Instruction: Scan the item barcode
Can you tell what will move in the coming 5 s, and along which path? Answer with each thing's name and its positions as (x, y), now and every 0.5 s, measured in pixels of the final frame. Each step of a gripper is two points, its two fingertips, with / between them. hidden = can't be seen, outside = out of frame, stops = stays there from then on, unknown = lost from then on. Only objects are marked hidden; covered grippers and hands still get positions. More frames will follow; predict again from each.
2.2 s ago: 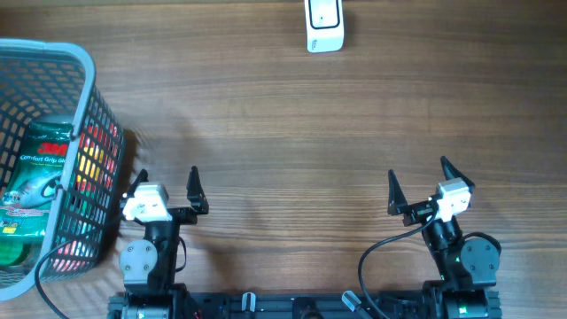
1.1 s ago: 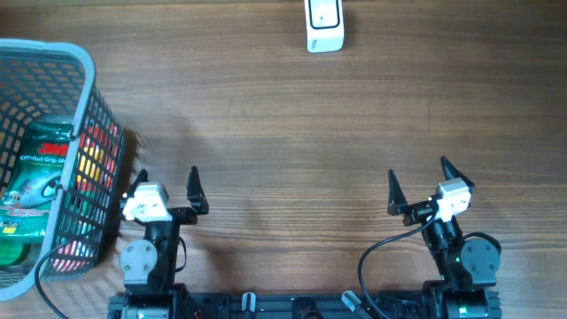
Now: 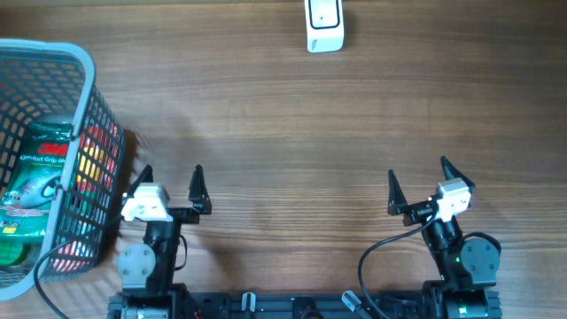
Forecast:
robot's left gripper: (152, 166)/(198, 166) (143, 157)/(195, 167) (132, 132)/(186, 138) (154, 150)/(202, 150) (119, 129)/(173, 117) (33, 131)/(86, 90) (15, 188)/(39, 136) (28, 192)/(50, 143) (41, 212)/(53, 163) (47, 230)/(31, 185) (68, 207)/(48, 165)

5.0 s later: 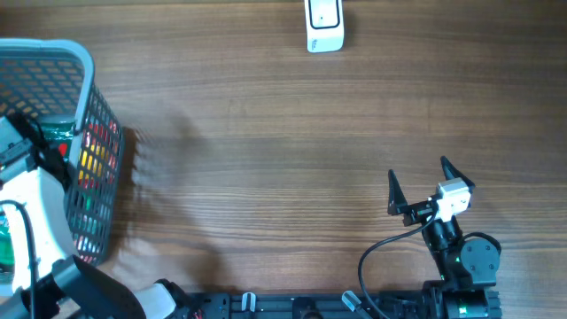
green 3M glove package: (35, 183) (35, 179) (35, 177) (35, 177) (29, 162) (32, 132) (103, 127) (174, 122) (228, 146) (283, 170) (310, 170)
jar with green lid: (12, 252) hidden hidden hidden hidden (20, 243) hidden hidden hidden (20, 243) (20, 243)
robot's left gripper: (68, 207)/(48, 165) (68, 197)/(49, 156) (11, 219)/outside (50, 234)/(45, 188) (45, 208)/(43, 193) outside outside (159, 145)/(159, 145) (219, 162)/(219, 162) (257, 172)/(257, 172) (274, 165)/(274, 165)

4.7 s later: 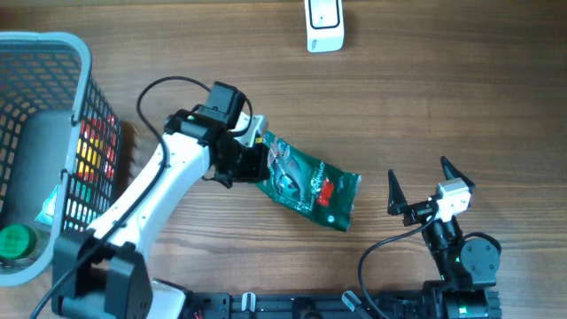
green 3M glove package: (305, 180) (314, 163) (317, 156) stops
red sauce bottle with yellow label: (86, 159) (86, 159) (86, 159) (86, 159) (86, 159) (86, 159) (80, 153) (55, 145) (9, 100) (64, 85) (243, 101)
robot's left gripper: (268, 176)/(269, 176) (263, 154)/(267, 153) (238, 152)/(279, 142) (142, 106)/(193, 83) outside/(3, 92) (75, 157)/(45, 119) (103, 173)/(76, 147) (69, 162)/(58, 149) outside (41, 76)/(27, 54) (240, 91)/(255, 84)

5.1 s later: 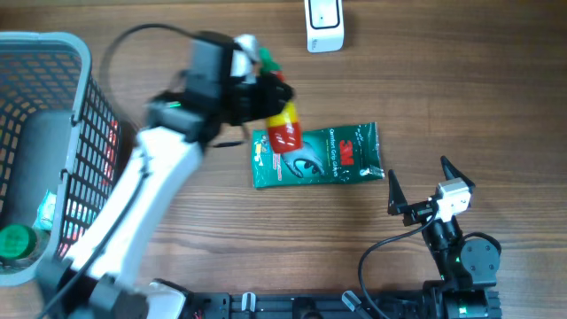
red sauce bottle with yellow label: (279, 105) (348, 142) (356, 144) stops
small teal wipes packet: (64, 212) (64, 212) (64, 212) (64, 212) (64, 212) (64, 212) (64, 212) (61, 207) (44, 182) (24, 154) (30, 119)
robot's left gripper: (265, 95)/(282, 90) (346, 133)/(365, 132) (337, 146)/(375, 143) (238, 68)/(282, 54) (18, 148)/(33, 95) (62, 198)/(69, 160) (49, 221)/(54, 191) (59, 210)/(59, 210) (13, 163)/(13, 163) (1, 159)/(1, 159) outside

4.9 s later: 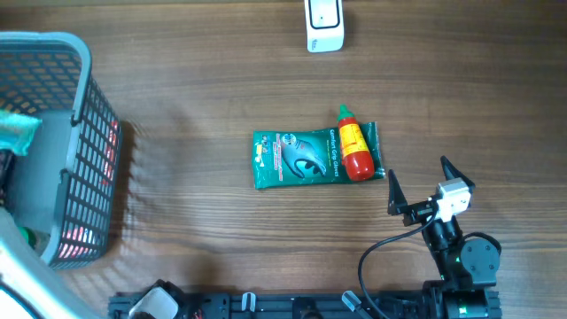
small teal wipes packet: (9, 131) (115, 71) (237, 122) (258, 158) stops
jar with green lid: (20, 245) hidden (20, 245) (20, 245) (20, 245) (20, 245) (20, 245) (14, 239) (9, 231) hidden hidden
robot's left gripper: outside (115, 65)/(115, 65) (235, 108)/(235, 108) (262, 143)/(262, 143) (243, 146)/(282, 130) (54, 107)/(86, 56) (37, 247)/outside outside outside outside outside

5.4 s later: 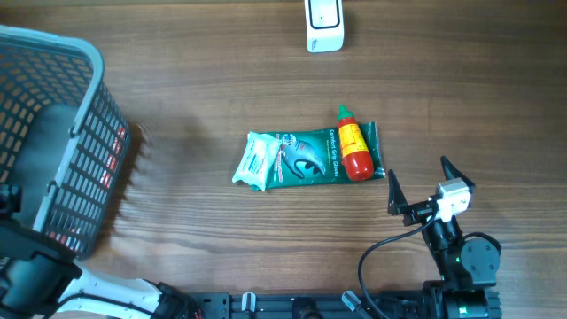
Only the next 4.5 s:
jar with green lid: hidden hidden hidden hidden (234, 90) (279, 121) (317, 151) (306, 149) stops
robot's left gripper: outside/(15, 212) (5, 255)/(18, 212) (4, 246)/(12, 216) outside (127, 79)/(148, 56) (293, 135)/(323, 132) (294, 145)/(334, 149) (162, 44)/(219, 24) outside (43, 231)/(42, 195)

